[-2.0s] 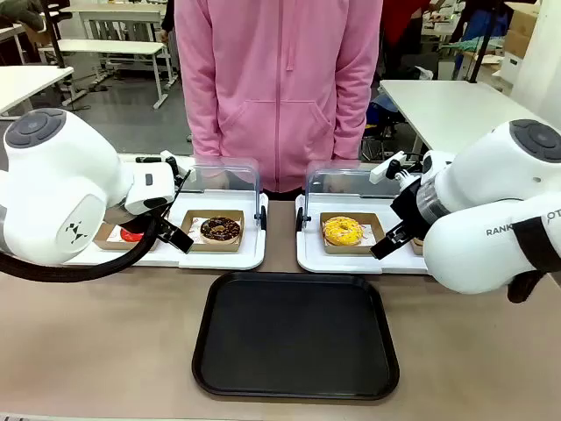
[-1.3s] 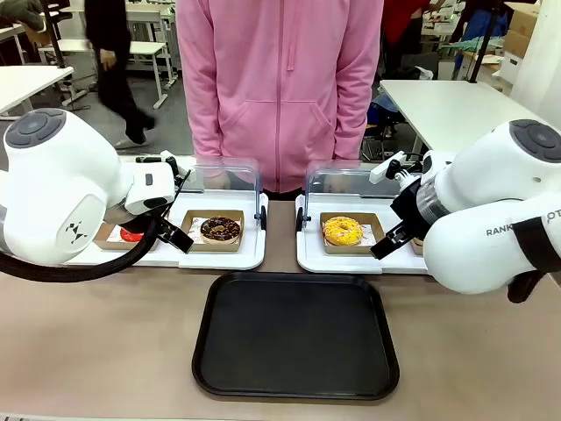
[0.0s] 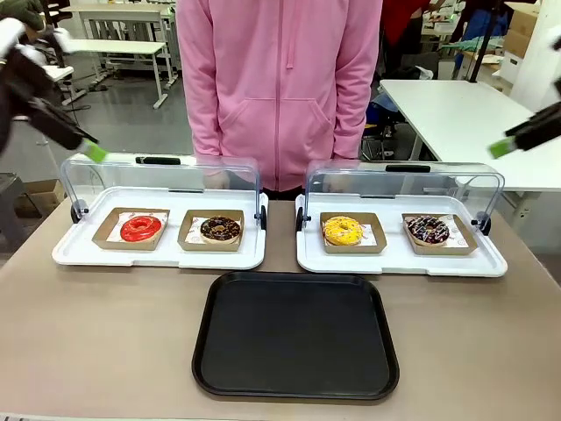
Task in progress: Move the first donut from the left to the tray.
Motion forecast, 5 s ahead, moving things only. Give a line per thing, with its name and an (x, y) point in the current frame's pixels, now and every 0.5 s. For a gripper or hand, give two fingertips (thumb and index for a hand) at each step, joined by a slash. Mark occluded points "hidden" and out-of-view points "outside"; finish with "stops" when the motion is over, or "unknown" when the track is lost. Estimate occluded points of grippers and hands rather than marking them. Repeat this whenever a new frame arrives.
hand on the left: (226, 189)/(218, 198) (227, 189)/(219, 198) (229, 189)/(221, 198) (230, 189)/(222, 198) (230, 189)/(222, 198) (231, 189)/(223, 198) (231, 189)/(223, 198) (231, 189)/(223, 198) (231, 189)/(223, 198) (201, 173)/(194, 187) (164, 154)/(158, 174)
robot's left gripper: (102, 161)/(96, 147) (29, 150)/(38, 131) (30, 146)/(40, 124) (27, 151)/(37, 130) stops
robot's right gripper: (507, 139)/(490, 153) (543, 143)/(540, 161) (538, 148)/(538, 167) (542, 150)/(542, 169) stops

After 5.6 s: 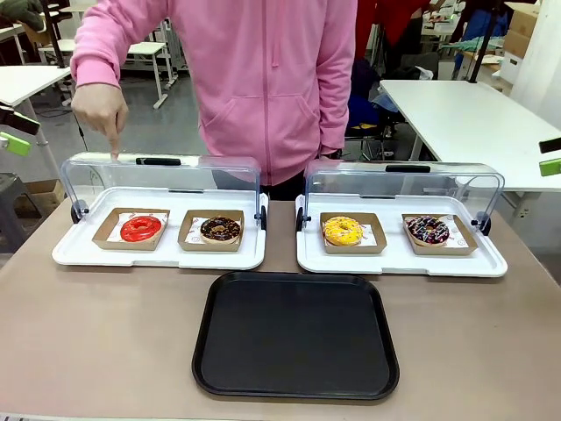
hand on the right: (316, 180)/(320, 190) (316, 180)/(320, 190) (325, 186)/(330, 196) (334, 192)/(341, 202) (333, 192)/(340, 202) (332, 192)/(338, 202) stops
robot's left gripper: (27, 151)/(37, 130) (27, 151)/(37, 130) (27, 151)/(37, 130) (28, 160)/(49, 137) (44, 192)/(67, 166) (80, 228)/(96, 200) (85, 230)/(100, 202) (96, 237)/(108, 208) (96, 246)/(108, 218) (96, 247)/(108, 219) (99, 251)/(112, 223)

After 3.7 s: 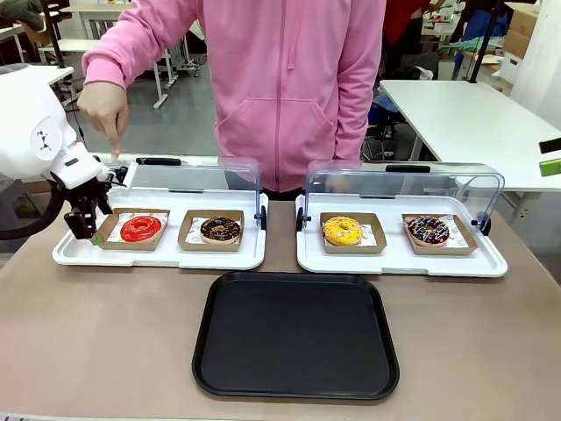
red donut in paper box: (133, 229) (133, 229) (133, 229) (133, 229) (136, 228) (137, 228) (137, 229) (139, 219) (144, 205) (164, 210) (195, 225)
hand on the left: (120, 135)/(116, 158) (120, 135)/(116, 158) (120, 135)/(116, 158) (120, 135)/(116, 158) (120, 135)/(116, 158) (122, 136)/(115, 157) (186, 166)/(178, 180) (226, 185)/(219, 195) stops
robot's left gripper: (97, 241)/(109, 213) (94, 246)/(106, 218) (100, 249)/(112, 221) (104, 246)/(110, 233) (108, 243)/(109, 239) (106, 247)/(107, 246) (107, 247)/(107, 247) (107, 244)/(107, 243) (113, 221)/(113, 221) (122, 235)/(122, 235) (158, 248)/(158, 247)

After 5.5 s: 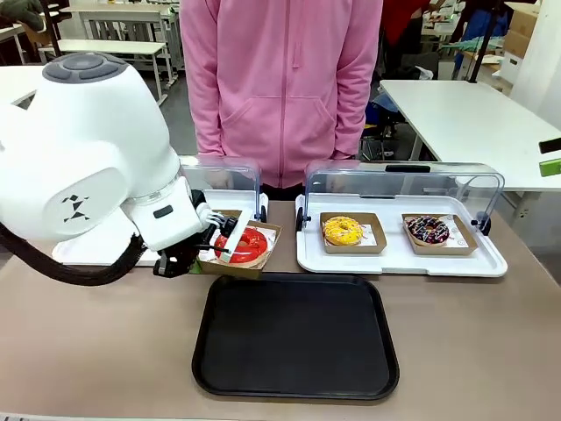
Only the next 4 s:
red donut in paper box: (238, 249) (242, 254) (270, 280) (295, 303) (301, 314) (303, 318) stops
robot's left gripper: (196, 268)/(197, 267) (200, 274)/(200, 273) (253, 309)/(253, 308) (263, 334)/(264, 333) (270, 349)/(270, 349) (266, 367)/(274, 324) (278, 348)/(281, 311) (265, 334)/(272, 282) (267, 337)/(274, 285)

